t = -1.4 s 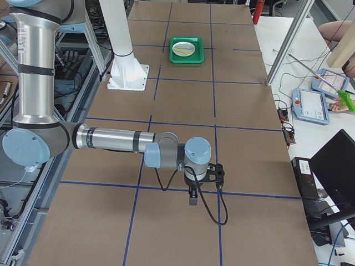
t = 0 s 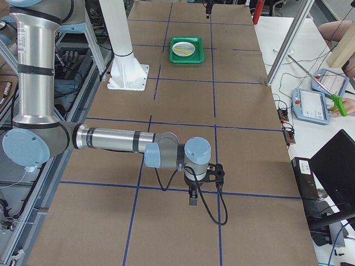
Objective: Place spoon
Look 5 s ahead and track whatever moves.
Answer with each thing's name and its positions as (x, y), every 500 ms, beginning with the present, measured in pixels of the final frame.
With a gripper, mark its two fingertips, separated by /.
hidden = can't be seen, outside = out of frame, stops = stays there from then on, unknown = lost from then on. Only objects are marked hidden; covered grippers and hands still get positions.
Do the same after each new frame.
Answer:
yellow plastic spoon: (183, 50) (183, 50) (183, 50) (183, 50) (183, 50) (183, 50) (183, 50) (184, 50) (188, 50) (190, 51) (190, 55)
left gripper: (207, 19)/(207, 18) (197, 36)/(198, 34) (192, 42)/(193, 41) (188, 47)/(188, 45) (183, 52)/(184, 50) (183, 51)/(183, 50) (183, 51)/(183, 50) (184, 51)/(184, 50) (187, 51)/(187, 50) (189, 52)/(189, 51) (189, 56)/(189, 55)

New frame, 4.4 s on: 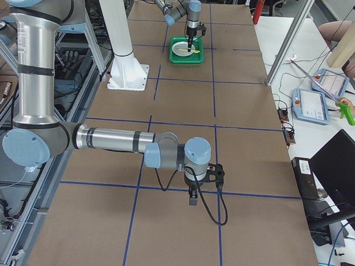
yellow plastic spoon: (190, 50) (190, 55) (190, 57) stops
left gripper: (189, 52)/(189, 50) (189, 56)/(189, 55) (190, 57)/(190, 56) (191, 57)/(191, 55) (201, 37)/(201, 35) (211, 13)/(211, 12) outside outside outside outside outside

